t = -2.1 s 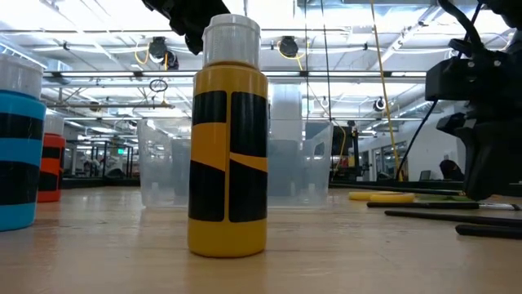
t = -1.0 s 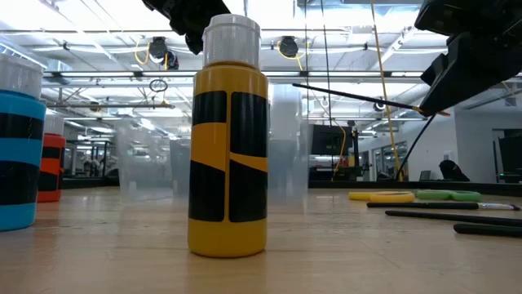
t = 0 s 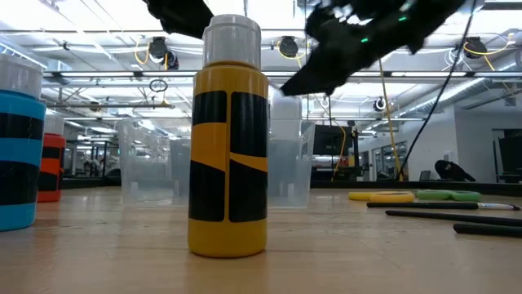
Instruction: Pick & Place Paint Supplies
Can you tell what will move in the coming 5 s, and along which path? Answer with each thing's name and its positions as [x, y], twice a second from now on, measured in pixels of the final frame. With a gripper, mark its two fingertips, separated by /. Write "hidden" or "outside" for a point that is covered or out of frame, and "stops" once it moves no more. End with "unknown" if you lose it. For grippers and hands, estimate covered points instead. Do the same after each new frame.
clear plastic bin: [216, 163] [216, 163] [216, 163] [219, 163] [223, 163] [229, 163] [239, 163] [250, 164] stops
green-handled scissors: [445, 195] [445, 195] [445, 195] [445, 195] [445, 195] [445, 195] [445, 195] [445, 195] [440, 195] [433, 195] [426, 174]
robot's left gripper: [222, 39]/[224, 32] [208, 42]/[209, 36] [207, 43]/[209, 36] [207, 43]/[209, 36] [212, 37]/[215, 28] [211, 38]/[213, 30] [207, 44]/[208, 36] [207, 58]/[209, 51] [209, 55]/[211, 48] stops
robot's right gripper: [279, 96]/[279, 96] [271, 149]/[271, 149] [287, 159]/[288, 158] [302, 124]/[303, 124] [266, 115]/[266, 116] [305, 146]/[305, 146] [353, 98]/[353, 98] [423, 168]/[419, 165] [436, 206]/[434, 201] [456, 224]/[456, 223] [414, 168]/[414, 168]

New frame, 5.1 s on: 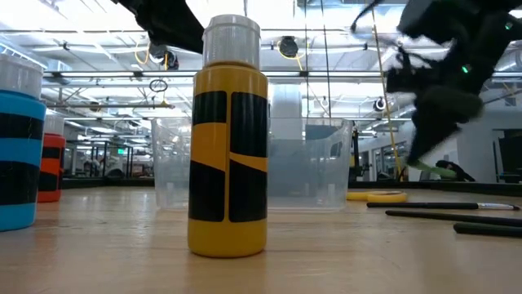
green-handled scissors: [425, 169] [347, 91] hidden hidden hidden hidden hidden [289, 7] [261, 67] hidden hidden
robot's left gripper: [212, 52]/[214, 45] [229, 42]/[231, 33] outside outside outside outside outside outside [265, 56]/[266, 55] [239, 94]/[241, 94] [249, 129]/[251, 131]
robot's right gripper: [403, 159]/[403, 159] [345, 65]/[344, 66] outside outside outside outside outside outside [326, 41]/[330, 43] stops

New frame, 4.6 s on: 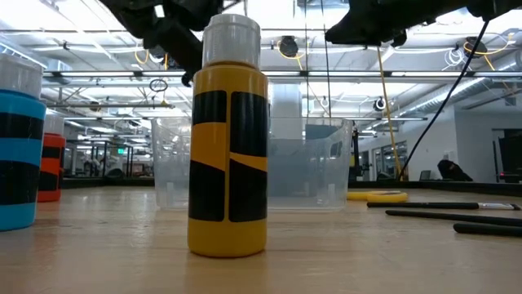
yellow-handled scissors: [374, 196] [374, 196] [374, 196] [374, 196] [374, 196] [383, 196] [416, 196] [416, 196] [408, 196] [394, 185] [385, 157]
robot's left gripper: [239, 101]/[240, 102] [249, 135]/[253, 137] [247, 133]/[255, 139] [254, 96]/[261, 93] [221, 44]/[223, 33] [220, 46]/[222, 35] [219, 49]/[221, 39] stops
robot's right gripper: [326, 39]/[331, 40] [326, 39]/[330, 41] [326, 39]/[331, 40] [332, 36]/[336, 37] [355, 134]/[352, 134] [400, 198]/[397, 201] [420, 169]/[422, 169] [405, 188]/[399, 183] [404, 202]/[397, 198] [427, 234]/[426, 234] [367, 149]/[367, 149]

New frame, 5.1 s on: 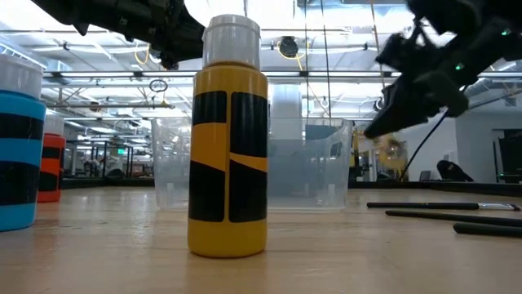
yellow-handled scissors: [383, 151] [413, 194] [411, 197] [411, 197] [411, 197] [415, 197] [424, 196] [433, 196] [426, 197] [427, 196] [415, 197]
robot's left gripper: [219, 51]/[221, 40] [219, 50]/[221, 39] [219, 50]/[221, 39] [219, 50]/[221, 39] [219, 50]/[221, 39] [219, 50]/[221, 39] [219, 50]/[221, 38] [219, 49]/[221, 38] [219, 49]/[221, 38] [235, 41]/[237, 27] [311, 65]/[317, 58]
robot's right gripper: [364, 133]/[364, 133] [349, 85]/[349, 85] outside/[330, 5] [415, 164]/[416, 161] [423, 206]/[432, 201] [462, 234]/[468, 227] [460, 233]/[464, 228] [434, 196]/[436, 195] [430, 184]/[430, 184] [468, 204]/[468, 204] [492, 201]/[492, 201]

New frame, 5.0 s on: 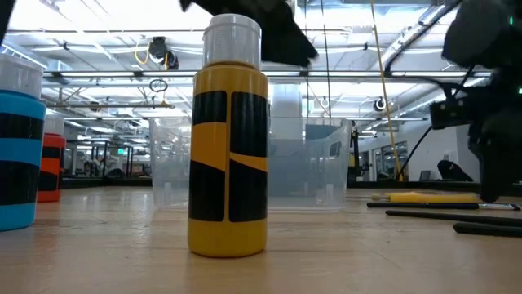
yellow-handled scissors: [415, 197] [413, 197] [423, 197] [439, 196] [444, 195] [445, 195] [432, 195] [425, 195] [420, 195] stops
robot's left gripper: [311, 65]/[317, 58] [325, 72]/[332, 66] [332, 72]/[337, 62] [349, 95]/[356, 87] [358, 106]/[366, 99] [355, 127]/[365, 123] [292, 35]/[295, 22] [246, 41]/[246, 28] [243, 49]/[244, 36] stops
robot's right gripper: [492, 201]/[492, 201] [445, 184]/[445, 184] [479, 201]/[479, 201] [491, 193]/[491, 193] [491, 203]/[491, 203] [488, 203]/[488, 203] [468, 190]/[468, 190] [407, 150]/[408, 153] [374, 164]/[373, 168] [422, 202]/[419, 204] [435, 167]/[434, 167]

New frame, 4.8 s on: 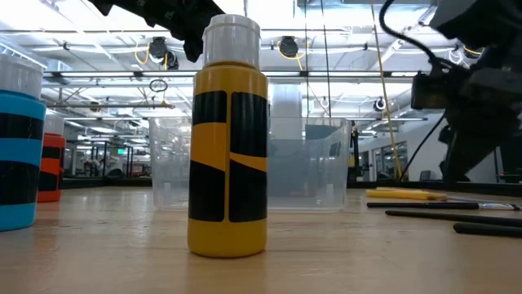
yellow-handled scissors: [418, 195] [421, 195] [423, 195] [423, 195] [416, 195] [420, 194] [416, 165] [339, 99] [277, 96] hidden hidden
robot's left gripper: [244, 47]/[245, 34] [244, 47]/[245, 34] [244, 47]/[245, 34] [245, 49]/[245, 37] [245, 49]/[245, 37] [245, 49]/[245, 37] [245, 49]/[246, 37] [238, 43]/[238, 32] [233, 39]/[233, 28] [231, 43]/[231, 32] [228, 50]/[227, 39]
robot's right gripper: [451, 181]/[450, 183] [399, 157]/[399, 157] [399, 190]/[396, 180] [426, 226]/[425, 220] [424, 229]/[424, 228] [394, 211]/[394, 211] [368, 149]/[369, 149] [308, 73]/[308, 73] [243, 91]/[244, 91] [242, 115]/[242, 115] [248, 92]/[247, 97]

